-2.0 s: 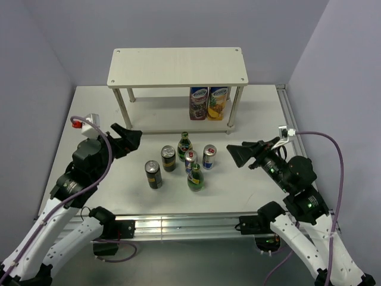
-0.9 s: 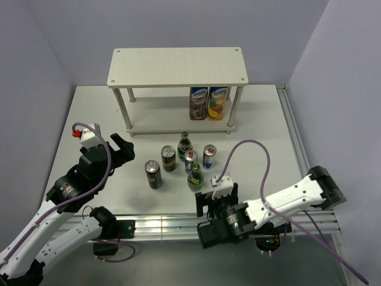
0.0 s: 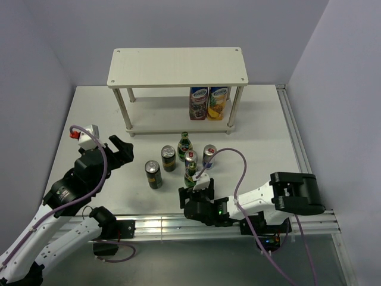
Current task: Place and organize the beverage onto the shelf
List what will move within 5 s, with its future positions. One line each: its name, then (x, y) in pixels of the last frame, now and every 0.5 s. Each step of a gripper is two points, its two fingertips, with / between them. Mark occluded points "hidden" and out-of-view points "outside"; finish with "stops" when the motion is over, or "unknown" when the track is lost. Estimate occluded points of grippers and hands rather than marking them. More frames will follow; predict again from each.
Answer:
green glass bottle with yellow label: (192, 176) (192, 175) (194, 170) (195, 168) (197, 133) (223, 53) (217, 47) (225, 48) stops
robot's right gripper: (180, 192)/(199, 186) (182, 181)/(201, 178) (184, 172)/(200, 171) (190, 180)/(207, 178) (189, 143)/(209, 140) (215, 58)/(237, 59) (212, 57)/(231, 58) (216, 55)/(234, 58) (214, 59)/(236, 63) (214, 65)/(236, 69) (209, 80)/(232, 82)

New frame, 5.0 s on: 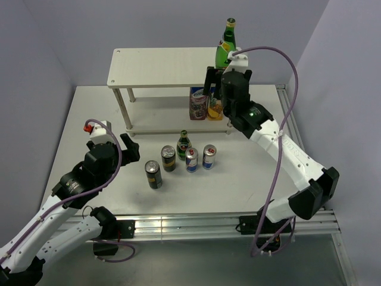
green glass bottle with red logo: (184, 146) (184, 146) (184, 146) (184, 146) (184, 146) (184, 145) (187, 134) (190, 107) (195, 67) (193, 61) (202, 54)
robot's right gripper: (209, 80)/(232, 82) (192, 126)/(215, 124) (178, 141)/(199, 138) (172, 135)/(192, 133) (179, 135)/(189, 134) (180, 133)/(189, 132) (186, 125)/(195, 124) (186, 100)/(195, 98) (195, 41)/(205, 41) (188, 42)/(198, 41) (201, 34)/(211, 34)

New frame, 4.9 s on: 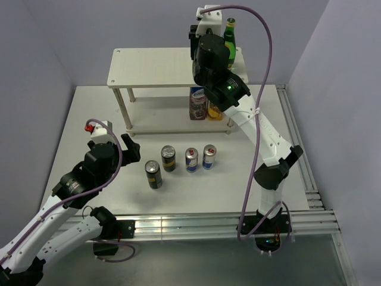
black and yellow can: (154, 175) (154, 175) (154, 175) (154, 175) (154, 175) (154, 175) (154, 175) (154, 175) (149, 171) (147, 170) (145, 167)
robot's left gripper: (117, 149)/(138, 145) (117, 149)/(138, 145) (117, 149)/(138, 145) (117, 149)/(138, 145) (117, 149)/(139, 145) (131, 154)/(153, 154) (145, 183)/(168, 182) (139, 185)/(161, 183) (143, 172)/(163, 169) (144, 174)/(162, 170) (142, 173)/(155, 169)
robot's right gripper: (200, 36)/(209, 36) (204, 28)/(213, 29) (197, 27)/(217, 28) (191, 33)/(218, 34) (189, 53)/(217, 53) (200, 104)/(227, 107) (202, 143)/(226, 143) (209, 152)/(231, 153) (209, 154)/(231, 155) (214, 157)/(235, 159) (219, 158)/(240, 161)

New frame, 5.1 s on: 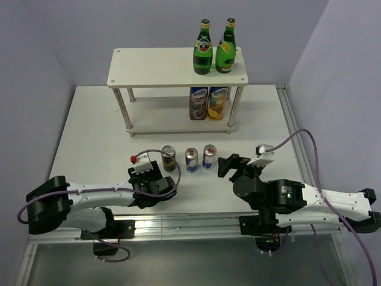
black and yellow can: (145, 167) (136, 135) (140, 117) (143, 110) (141, 108) (141, 105) (142, 108) stops
black and yellow can: (168, 159) (168, 159) (168, 159) (168, 159) (168, 159) (168, 159) (168, 159) (168, 159) (168, 159) (168, 159) (170, 148)
robot's left gripper: (141, 172)/(154, 167) (131, 138)/(145, 134) (138, 122)/(151, 122) (139, 113)/(152, 112) (137, 110)/(149, 108) (136, 109)/(149, 106) (135, 106)/(154, 103) (125, 117)/(146, 112) (149, 165)/(167, 166) (159, 167)/(177, 169) (167, 151)/(176, 151)
robot's right gripper: (219, 158)/(240, 161) (221, 158)/(241, 161) (229, 159)/(248, 163) (230, 161)/(249, 165) (228, 162)/(248, 165) stops

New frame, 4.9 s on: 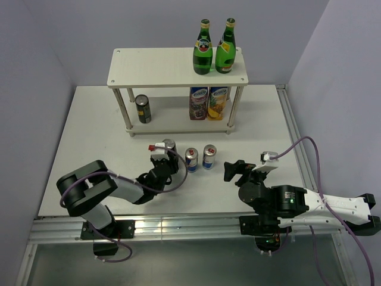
black and yellow can: (170, 153) (169, 134) (168, 113) (165, 106) stops
blue and silver Red Bull can: (191, 160) (191, 160) (191, 160) (191, 160) (191, 160) (191, 160) (191, 160) (191, 160) (191, 158) (189, 154) (173, 121)
robot's left gripper: (168, 156)/(176, 156) (165, 143)/(176, 144) (163, 117)/(174, 116) (160, 111)/(170, 110) (156, 110)/(171, 108) (157, 113)/(175, 112) (156, 125)/(176, 124) (175, 165)/(192, 172) (185, 166)/(201, 171) (186, 154)/(197, 155) (171, 127)/(183, 128)

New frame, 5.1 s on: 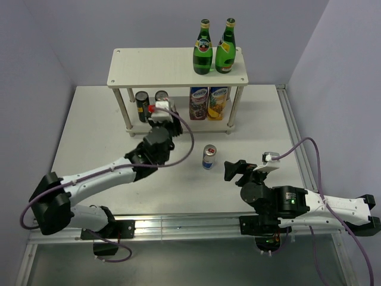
blue and silver Red Bull can: (169, 114) hidden hidden hidden (115, 57) (126, 58) stops
robot's left gripper: (163, 114)/(177, 113) (127, 52)/(141, 49) (125, 52)/(139, 50) (117, 59)/(131, 56) (114, 66)/(128, 63) (123, 73)/(139, 69) (123, 73)/(146, 69) (116, 83)/(141, 78) (156, 126)/(177, 133) (190, 168)/(204, 180) (200, 154)/(217, 163)

